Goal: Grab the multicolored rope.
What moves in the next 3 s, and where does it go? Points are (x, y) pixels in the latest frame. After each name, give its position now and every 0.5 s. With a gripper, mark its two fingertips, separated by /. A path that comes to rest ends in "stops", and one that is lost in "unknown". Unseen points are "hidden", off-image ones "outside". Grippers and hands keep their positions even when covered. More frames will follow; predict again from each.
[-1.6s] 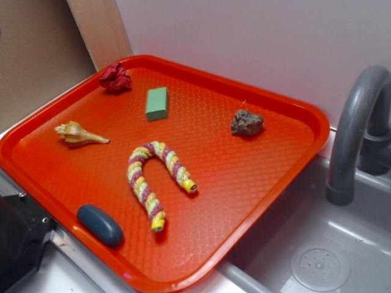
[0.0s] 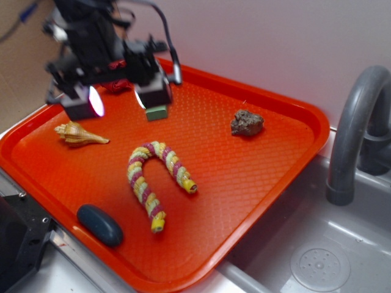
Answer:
multicolored rope: (156, 178) (158, 177) (159, 176) (160, 174) (159, 169) (148, 161) (136, 137)
robot's right gripper: (102, 115)/(157, 104) (151, 137)/(199, 126) (154, 163)/(202, 155) (161, 172)/(207, 164) (179, 164)/(205, 162) (161, 156)/(179, 161) (146, 55)/(162, 61)

